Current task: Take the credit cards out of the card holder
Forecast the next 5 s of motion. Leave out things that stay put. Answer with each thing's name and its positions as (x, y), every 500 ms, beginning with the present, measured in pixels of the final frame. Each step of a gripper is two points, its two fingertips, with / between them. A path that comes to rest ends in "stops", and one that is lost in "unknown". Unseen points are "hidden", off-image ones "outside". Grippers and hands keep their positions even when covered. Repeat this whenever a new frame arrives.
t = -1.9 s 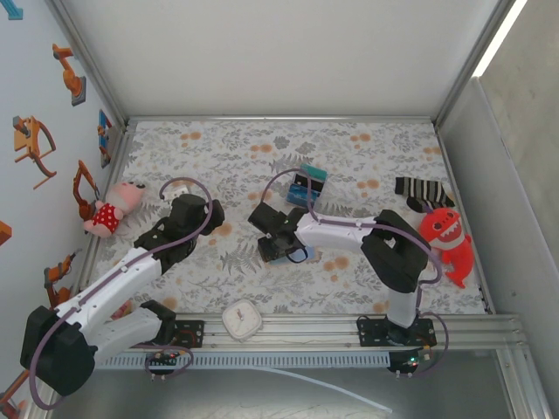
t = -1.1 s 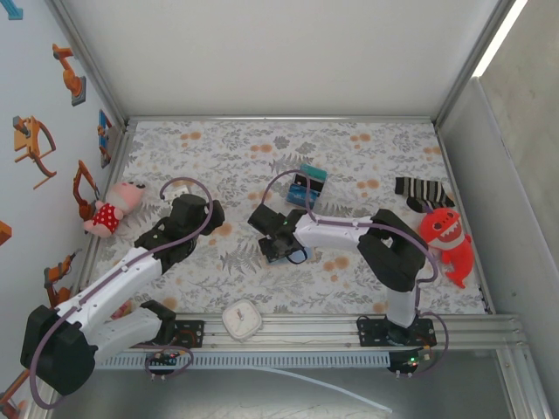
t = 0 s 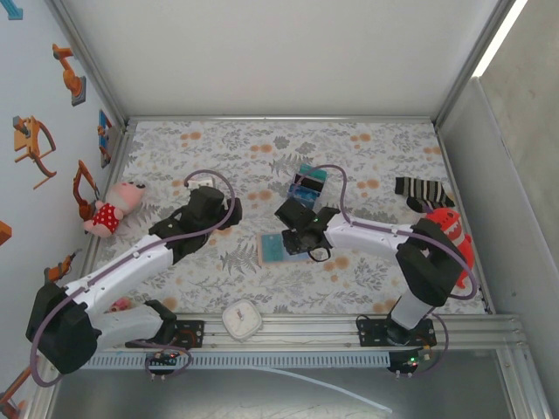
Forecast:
robot's left gripper: (201, 204)/(232, 198) (206, 206)/(236, 202) (209, 209)/(240, 206) (223, 223)/(254, 225) (235, 238)/(260, 239) (244, 245)/(260, 246) (251, 245)/(262, 246) stops
robot's right gripper: (289, 244)/(295, 243) (300, 245)/(306, 244) (305, 248)/(309, 248) (304, 240)/(308, 239) (284, 245)/(287, 245) (277, 245)/(281, 245) (276, 247)/(281, 247) (279, 249)/(283, 250) (277, 248)/(280, 249) stops

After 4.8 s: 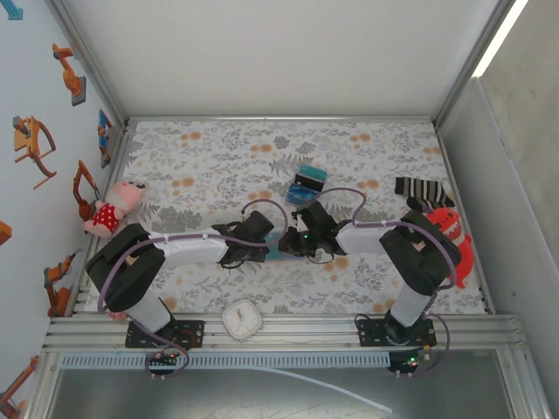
teal credit card: (275, 246) (278, 246) (280, 245) (282, 245) (284, 244) stops
robot's left gripper: (255, 245)/(262, 246) (255, 245)/(262, 246) (255, 245)/(262, 246) (250, 233)/(270, 238) (252, 235)/(271, 239) stops
robot's right gripper: (277, 248)/(278, 248) (281, 245)/(281, 245) (288, 246)/(288, 246) (290, 245)/(290, 245) (290, 242)/(290, 243) (288, 241)/(293, 243) (287, 242)/(292, 244) (286, 243)/(289, 244) (285, 244)/(288, 245) stops

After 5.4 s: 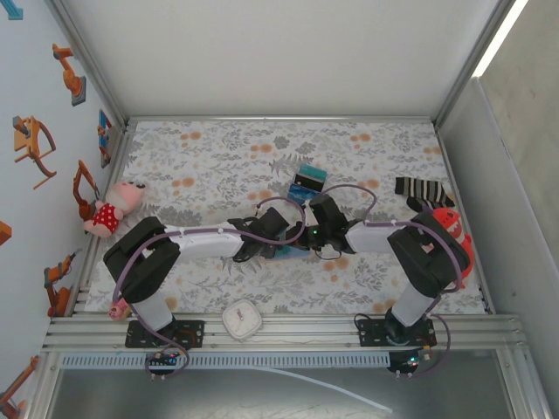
teal credit card: (286, 241) (297, 235) (307, 229) (319, 203) (318, 181) (308, 170) (310, 169) (310, 170) stops
robot's left gripper: (256, 236)/(273, 240) (257, 233)/(274, 238) (254, 231)/(275, 237) (242, 218)/(272, 221) (218, 214)/(249, 210) (206, 210)/(237, 203) (202, 212)/(232, 205) stops
robot's right gripper: (283, 240)/(283, 240) (293, 239)/(293, 239) (308, 230)/(308, 230) (324, 195)/(324, 195) (318, 175)/(318, 175) (312, 164)/(312, 164) (312, 164)/(312, 164) (314, 168)/(314, 168) (315, 170)/(315, 170) (316, 171)/(317, 169) (315, 168)/(318, 166)

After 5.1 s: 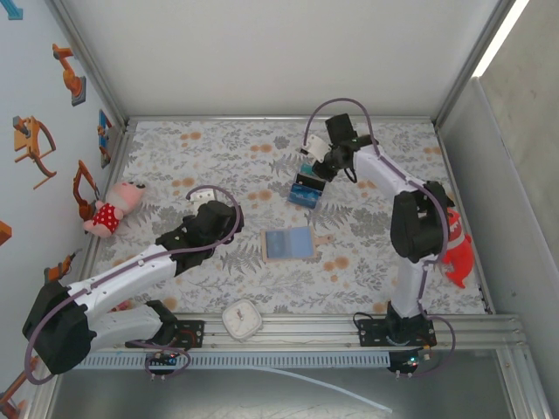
robot's left gripper: (202, 212)/(233, 204) (200, 210)/(230, 201) (193, 210)/(223, 201) (183, 214)/(213, 203) (165, 217)/(195, 203) (157, 219)/(188, 205) (159, 220)/(191, 207) (159, 220)/(191, 206) (160, 220)/(192, 207) (161, 219)/(193, 206) (173, 211)/(205, 200)
robot's right gripper: (315, 168)/(318, 165) (321, 161)/(325, 157) (313, 182)/(337, 163) (292, 199)/(311, 184) (272, 237)/(296, 220) (265, 250)/(285, 239) (262, 251)/(280, 242) (265, 253)/(281, 243) (267, 251)/(280, 244) (267, 249)/(276, 245) (271, 249)/(276, 246)

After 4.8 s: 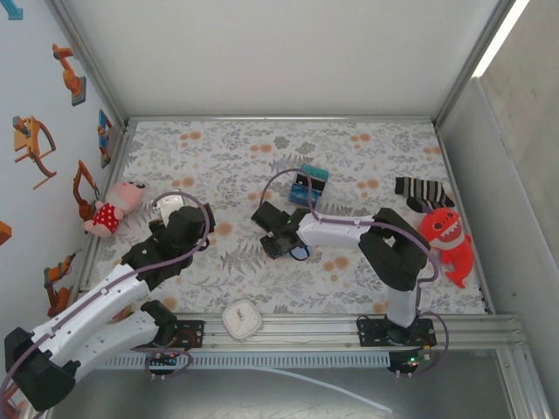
robot's left gripper: (166, 214)/(198, 202) (178, 207)/(211, 197) (182, 201)/(215, 192) (189, 204)/(222, 196) (210, 215)/(241, 215) (227, 228)/(256, 233) (238, 234)/(266, 239) stops
robot's right gripper: (269, 248)/(275, 246) (274, 244)/(278, 242) (287, 245)/(294, 243) (302, 245)/(318, 243) (297, 233)/(320, 233) (291, 229)/(316, 232) (289, 234)/(313, 238) (290, 233)/(305, 235) (282, 237)/(287, 238) (283, 242)/(285, 243) (283, 244)/(285, 244)

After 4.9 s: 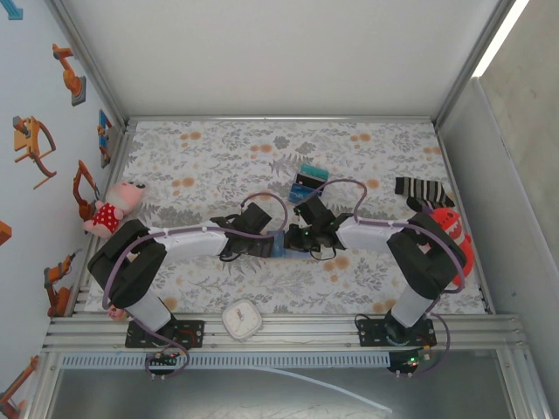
blue credit card: (276, 244) (276, 244) (277, 244) (280, 245) (283, 245) (286, 245) (287, 244) (288, 242) (287, 242) (294, 242) (305, 233)
robot's left gripper: (239, 235)/(267, 241) (239, 236)/(267, 241) (239, 236)/(267, 241) (239, 236)/(267, 241) (238, 235)/(267, 240) (246, 226)/(275, 233) (251, 231)/(279, 239) (251, 230)/(279, 239) (251, 230)/(279, 239) (249, 226)/(277, 234) (235, 213)/(266, 218)
robot's right gripper: (283, 244)/(285, 244) (282, 243)/(284, 244) (282, 244)/(282, 244) (286, 243)/(286, 243) (291, 243)/(291, 243) (293, 246)/(293, 246) (295, 242)/(295, 242) (290, 239)/(292, 241) (288, 239)/(288, 239) (296, 239)/(296, 239) (306, 229)/(306, 229)

